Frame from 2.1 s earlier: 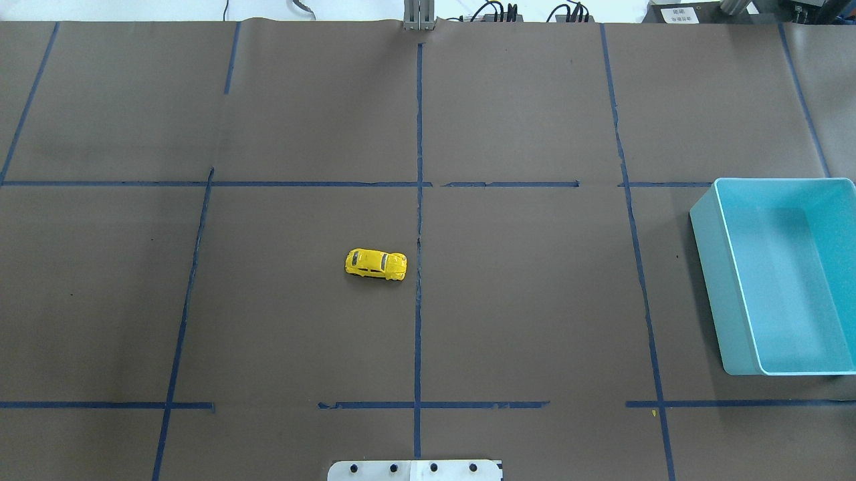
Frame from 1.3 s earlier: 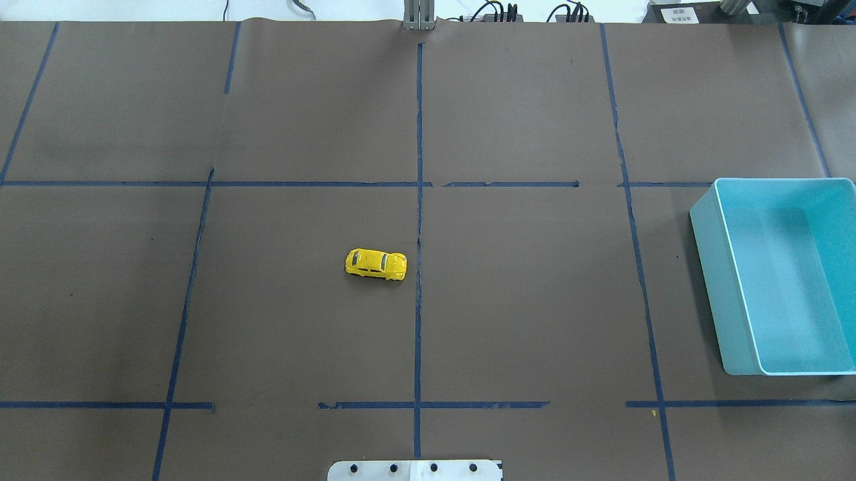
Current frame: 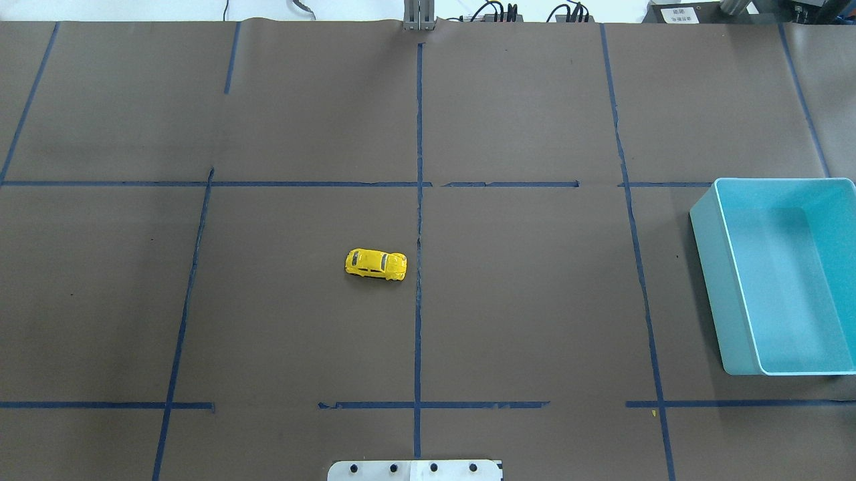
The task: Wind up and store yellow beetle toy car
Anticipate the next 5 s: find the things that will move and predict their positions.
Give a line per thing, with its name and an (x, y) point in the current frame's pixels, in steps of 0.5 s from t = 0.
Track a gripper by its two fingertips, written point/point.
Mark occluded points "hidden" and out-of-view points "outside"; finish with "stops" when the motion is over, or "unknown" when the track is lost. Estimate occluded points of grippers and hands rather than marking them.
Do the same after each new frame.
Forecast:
robot's left gripper: outside outside outside (119, 168)/(125, 222) (234, 210)/(218, 265) (314, 217)/(296, 268) (372, 244)/(359, 293) (376, 249)/(365, 297) (383, 239)/(372, 286) (388, 241)/(377, 288) (390, 253)/(380, 294)

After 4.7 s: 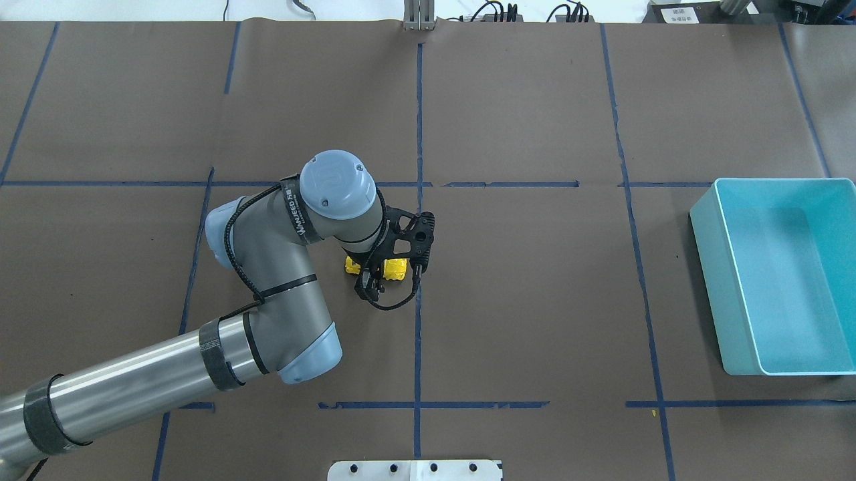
yellow beetle toy car: (376, 265) (372, 261) (368, 257) (364, 253) (366, 249) (368, 255) (368, 258) (360, 257) (351, 256) (336, 255) (313, 255)
robot's left gripper: (389, 247)/(379, 292) (389, 255)/(381, 294) (384, 252)/(379, 274) (377, 243)/(372, 265) (379, 238)/(375, 260) (378, 247)/(374, 270) (378, 250)/(374, 272) (376, 251)/(373, 273) (368, 249)/(364, 272) (353, 248)/(349, 270) (340, 252)/(336, 274)

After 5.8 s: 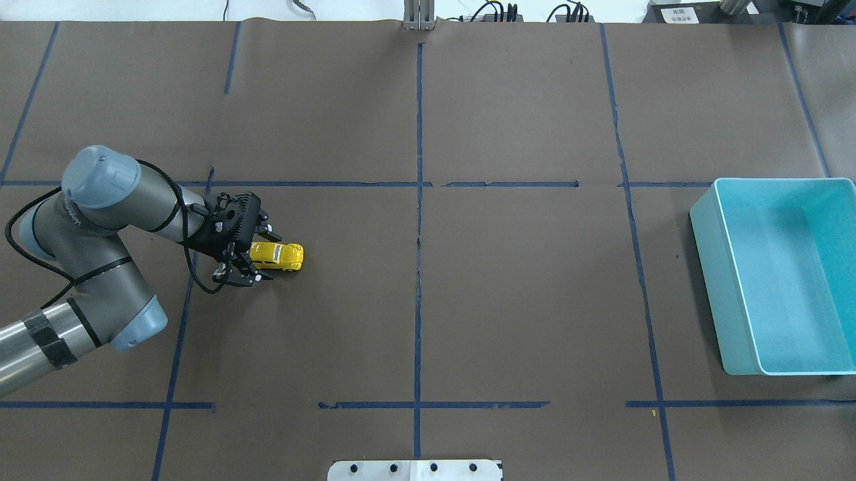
yellow beetle toy car: (273, 255) (428, 268) (581, 280) (669, 287) stops
robot's left gripper: (279, 246)/(271, 278) (261, 231)/(251, 276) (250, 219)/(243, 264) (227, 193)/(232, 233) (170, 165)/(188, 201) (45, 121)/(88, 150) outside outside outside outside outside
robot's right gripper: outside outside outside outside outside outside (784, 200)/(825, 170) (734, 219)/(763, 184) (710, 236)/(729, 189) (682, 278)/(688, 222) (679, 300)/(674, 247)

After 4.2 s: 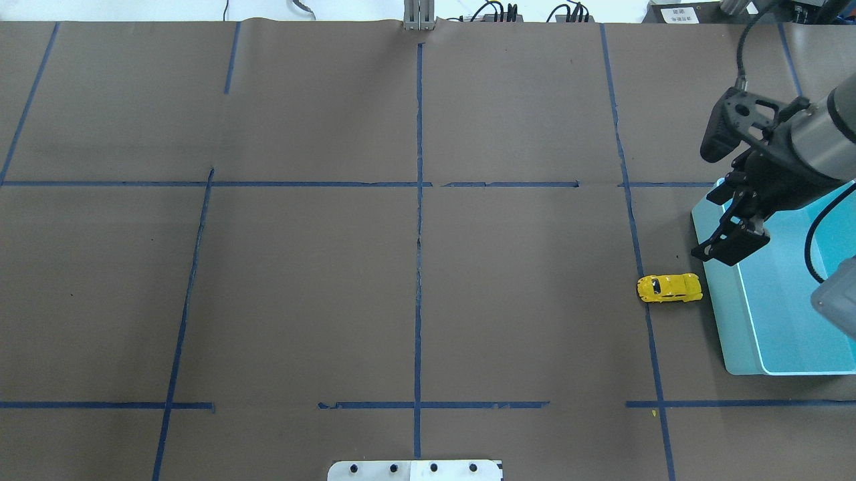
yellow beetle toy car: (669, 287) (669, 287) (669, 287) (669, 287) (669, 287) (669, 287) (671, 283) (677, 278) (693, 259) (748, 268) (791, 276)
robot's right gripper: (697, 254)/(710, 203) (683, 284)/(683, 229) (677, 306)/(671, 254) (678, 297)/(667, 248) (681, 299)/(670, 252) (680, 302)/(669, 258) (673, 294)/(667, 272) (678, 289)/(673, 266) (698, 272)/(692, 246) (754, 280)/(745, 254) (795, 287)/(786, 261)

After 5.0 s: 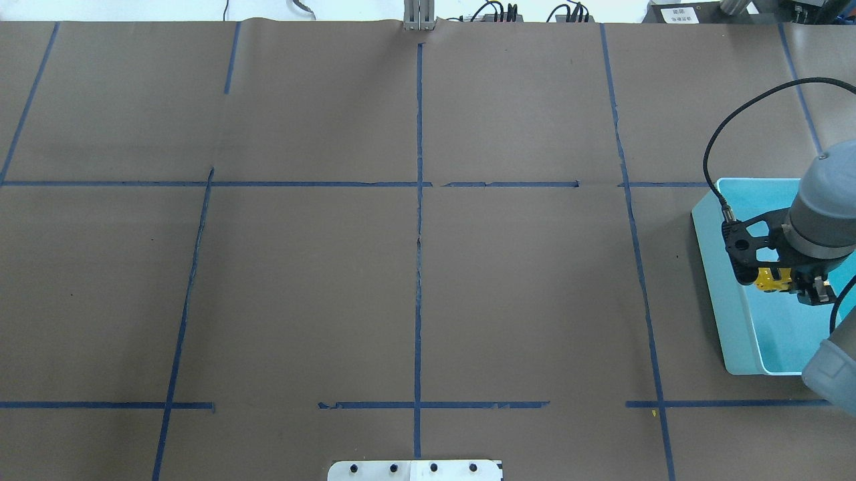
yellow beetle toy car: (792, 277) (821, 263) (816, 266) (807, 271) (774, 295) stops
robot's right gripper: (796, 286)/(786, 261) (829, 273)/(819, 248) (828, 283)/(818, 260) (816, 284)/(807, 261) (809, 293)/(794, 252) (823, 264)/(811, 216) outside outside outside outside outside

